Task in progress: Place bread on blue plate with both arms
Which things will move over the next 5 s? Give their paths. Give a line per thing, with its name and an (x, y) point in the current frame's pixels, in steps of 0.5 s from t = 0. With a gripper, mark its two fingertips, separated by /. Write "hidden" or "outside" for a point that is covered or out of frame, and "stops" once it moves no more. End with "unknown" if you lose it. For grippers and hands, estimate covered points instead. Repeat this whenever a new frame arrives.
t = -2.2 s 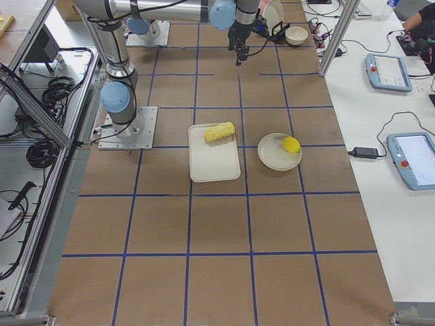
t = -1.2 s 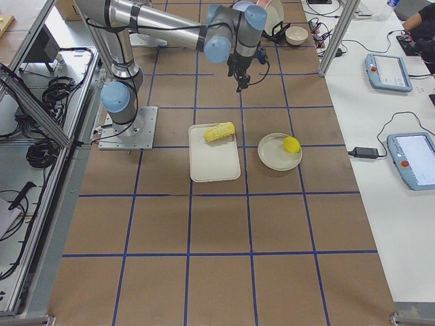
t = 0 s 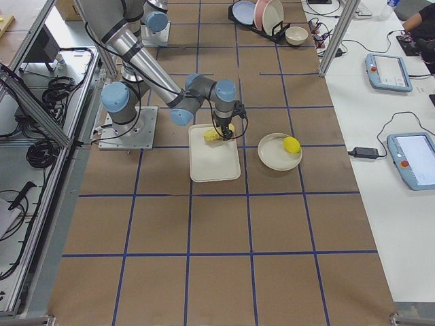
yellow ridged bread: (220, 132) (221, 121) (224, 99) (228, 70) (229, 60) stops
blue plate: (245, 12) (245, 12) hidden hidden hidden hidden hidden hidden (234, 23) (235, 34) (237, 49)
black two-finger gripper: (226, 138)/(225, 130) (227, 125)/(226, 119) (229, 102)/(228, 96) (231, 73)/(232, 68) (232, 63)/(233, 57) stops

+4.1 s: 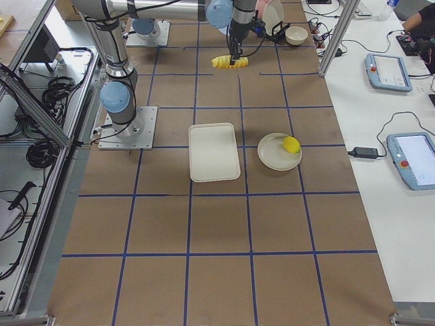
yellow ridged bread: (230, 62) (230, 62) (230, 61) (230, 61) (238, 59) (247, 57) (248, 62) (247, 70) (247, 75) stops
blue plate: (234, 23) (236, 38) (237, 53) (239, 69) (240, 71) stops
black two-finger gripper: (232, 65)/(234, 60) (232, 65)/(234, 60) (232, 65)/(234, 59) (232, 65)/(234, 59) (240, 62)/(242, 57) (249, 60)/(250, 55) (251, 63)/(253, 58) (251, 69)/(253, 63) (253, 73)/(255, 67) (258, 73)/(260, 67) (261, 73)/(262, 68)

